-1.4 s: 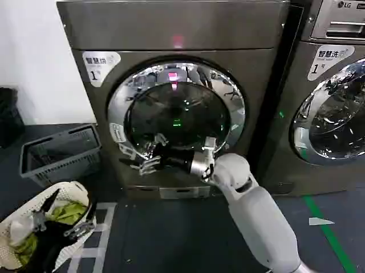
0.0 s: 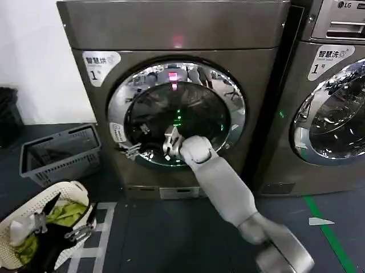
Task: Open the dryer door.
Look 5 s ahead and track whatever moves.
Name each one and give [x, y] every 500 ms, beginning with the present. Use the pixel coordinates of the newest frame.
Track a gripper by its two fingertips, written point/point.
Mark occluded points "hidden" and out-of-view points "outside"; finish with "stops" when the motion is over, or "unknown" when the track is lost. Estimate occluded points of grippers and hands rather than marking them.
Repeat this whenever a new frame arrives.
round chrome-rimmed dryer door: [177, 114] [176, 118] [175, 125] [177, 138] [182, 151] [184, 154] [222, 180] [277, 180] [305, 166] [310, 153] [310, 146]
left gripper: [60, 192]/[97, 203] [50, 184]/[84, 192] [47, 174]/[77, 183] [63, 159]/[86, 172] [95, 142]/[116, 156] [140, 149]/[153, 169] [195, 168]/[204, 194] [243, 179]/[251, 214] [284, 180]/[301, 216] [299, 174]/[320, 206] [300, 167]/[319, 197]
right gripper: [114, 149]/[127, 131] [115, 163]/[126, 141] [122, 182]/[128, 155] [140, 212]/[138, 178] [169, 238]/[160, 200] [229, 227]/[224, 191] [313, 162]/[322, 138] outside outside outside outside

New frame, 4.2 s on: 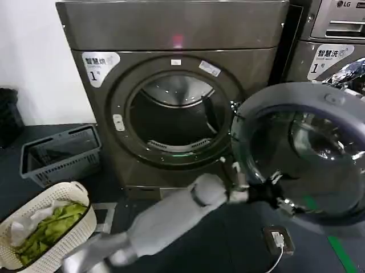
round chrome-rimmed dryer door: [310, 158] [310, 150] [311, 143] [311, 139] stops
left gripper: [299, 178]/[321, 212] [299, 171]/[320, 203] [300, 164]/[318, 194] [295, 163]/[313, 194] [283, 168]/[303, 207] [208, 191]/[218, 232] [129, 202]/[126, 239] [80, 196]/[69, 227] [60, 192]/[45, 220] [54, 194]/[36, 221] [50, 197]/[31, 223]

